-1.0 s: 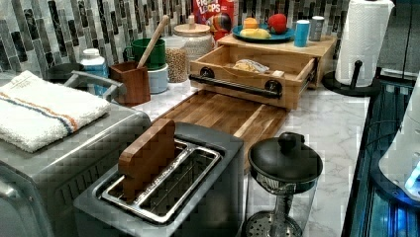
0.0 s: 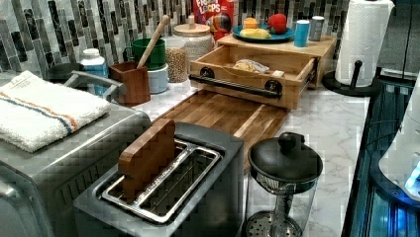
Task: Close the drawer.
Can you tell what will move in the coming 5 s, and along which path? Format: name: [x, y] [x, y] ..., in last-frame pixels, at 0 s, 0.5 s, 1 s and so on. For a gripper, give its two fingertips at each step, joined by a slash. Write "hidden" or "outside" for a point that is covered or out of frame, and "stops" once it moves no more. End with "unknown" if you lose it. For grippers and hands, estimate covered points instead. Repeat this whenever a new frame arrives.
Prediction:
wooden drawer with black handle: [253, 77] [253, 77] [253, 77] [253, 77] [253, 77] [253, 77] [254, 76] [256, 75] [259, 73] [265, 66] [272, 60]
black robot gripper: outside [173, 18]/[201, 14] [182, 49]/[199, 45] [187, 69]/[192, 68] [197, 82]/[200, 81] [208, 91]/[210, 90] [214, 91]/[216, 91] [221, 96]/[224, 96] [230, 98]/[233, 97] [238, 88]/[241, 87] [250, 77]/[252, 76]

